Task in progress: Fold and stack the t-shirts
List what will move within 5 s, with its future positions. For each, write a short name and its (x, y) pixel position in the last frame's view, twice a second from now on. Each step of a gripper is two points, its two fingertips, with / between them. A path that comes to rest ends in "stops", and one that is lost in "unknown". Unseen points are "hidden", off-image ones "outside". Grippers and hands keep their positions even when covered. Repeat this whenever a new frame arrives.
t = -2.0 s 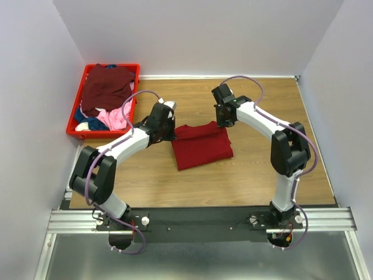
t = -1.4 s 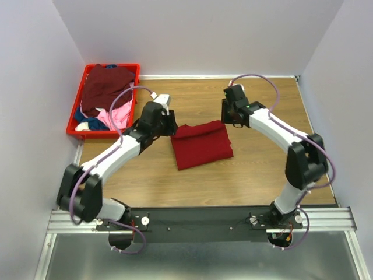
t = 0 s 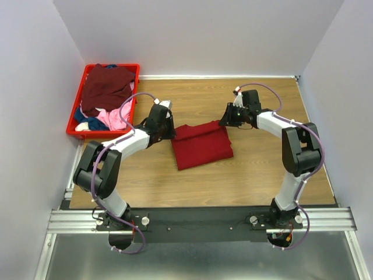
folded red t-shirt: (202, 145) (203, 143) (204, 143) (205, 143) (206, 141) (208, 141) stops
robot's left gripper: (173, 133)/(175, 133) (176, 131)/(176, 131) (179, 128)/(179, 128) (181, 128)/(181, 128) (187, 120)/(187, 120) (186, 124)/(191, 124) (188, 119)/(190, 120) (197, 145)/(198, 146) (196, 142)/(197, 142) (200, 116)/(201, 116) (189, 117)/(190, 117)
robot's right gripper: (219, 124)/(221, 124) (221, 122)/(221, 122) (226, 122)/(226, 122) (228, 126)/(228, 126) (232, 120)/(232, 120) (235, 131)/(238, 132) (229, 121)/(234, 122) (217, 138)/(221, 138) (227, 106)/(231, 107) (218, 117)/(220, 119) (225, 121)/(227, 123)

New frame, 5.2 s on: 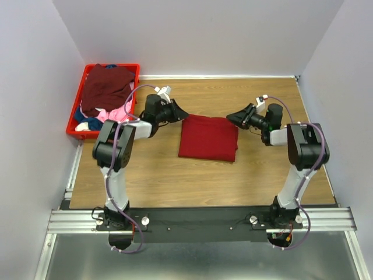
folded red t-shirt: (209, 138) (209, 138) (209, 139) (209, 139) (209, 139) (209, 141) (209, 141) (209, 141) (218, 134) (247, 115) (273, 100)
robot's left gripper: (187, 114)/(188, 114) (194, 147)/(194, 146) (188, 151)/(188, 151) (189, 151)/(190, 151) (188, 127)/(189, 127) (189, 119)/(190, 118) (178, 93)/(181, 93) (143, 92)/(152, 92) (141, 104)/(150, 104) (138, 106)/(147, 106) (136, 113)/(146, 113)
robot's right gripper: (227, 117)/(228, 119) (223, 150)/(224, 153) (227, 147)/(228, 151) (205, 154)/(207, 157) (211, 129)/(213, 132) (222, 120)/(224, 124) (233, 114)/(239, 118) (229, 143)/(239, 146) (234, 140)/(234, 140) (271, 109)/(271, 109) (297, 97)/(306, 97)

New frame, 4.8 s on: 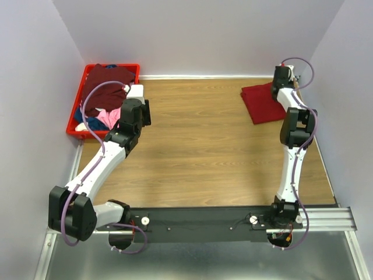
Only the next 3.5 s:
folded red t-shirt: (268, 101) (279, 99) (279, 99) (279, 98) (284, 93) stops
robot's left gripper: (136, 112)/(146, 112) (136, 113)/(146, 113) (135, 111)/(146, 111) (136, 111)/(146, 110) (137, 111)/(147, 111) (138, 112)/(148, 112) (136, 109)/(147, 109) (102, 103)/(126, 99)
robot's right gripper: (291, 98)/(291, 98) (282, 97)/(293, 97) (258, 108)/(269, 108) (258, 112)/(264, 111) (265, 101)/(265, 101) (267, 103)/(267, 103) (261, 99)/(277, 98) (289, 90)/(312, 98)

